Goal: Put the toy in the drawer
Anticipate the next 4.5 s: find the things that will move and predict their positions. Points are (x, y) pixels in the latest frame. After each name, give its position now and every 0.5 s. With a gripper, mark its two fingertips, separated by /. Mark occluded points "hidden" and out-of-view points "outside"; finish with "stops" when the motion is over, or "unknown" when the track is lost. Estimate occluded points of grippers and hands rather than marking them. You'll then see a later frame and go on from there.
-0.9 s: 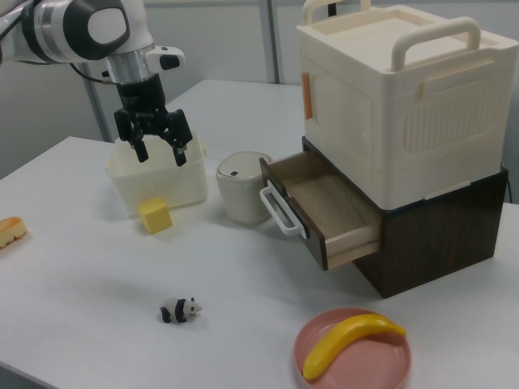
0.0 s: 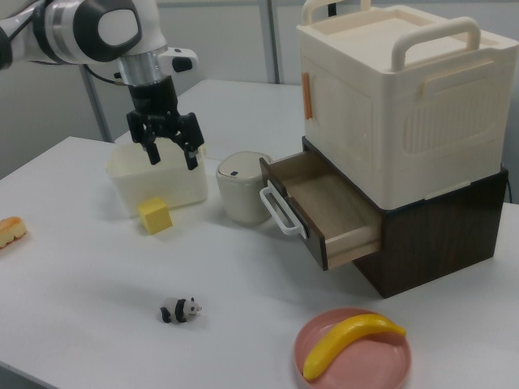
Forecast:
panda toy: (179, 310) (179, 310) (179, 310) (179, 310) (175, 313) (170, 318) (179, 288) (209, 257) (267, 237) (324, 216)
gripper: (194, 169)/(160, 165) (206, 203)/(173, 195) (196, 261)/(163, 251) (199, 305)/(168, 293) (197, 313)/(172, 302) (189, 313)/(177, 308) (191, 305)/(181, 301) (215, 228)/(205, 225) (269, 156)/(259, 153) (318, 136)/(301, 131)

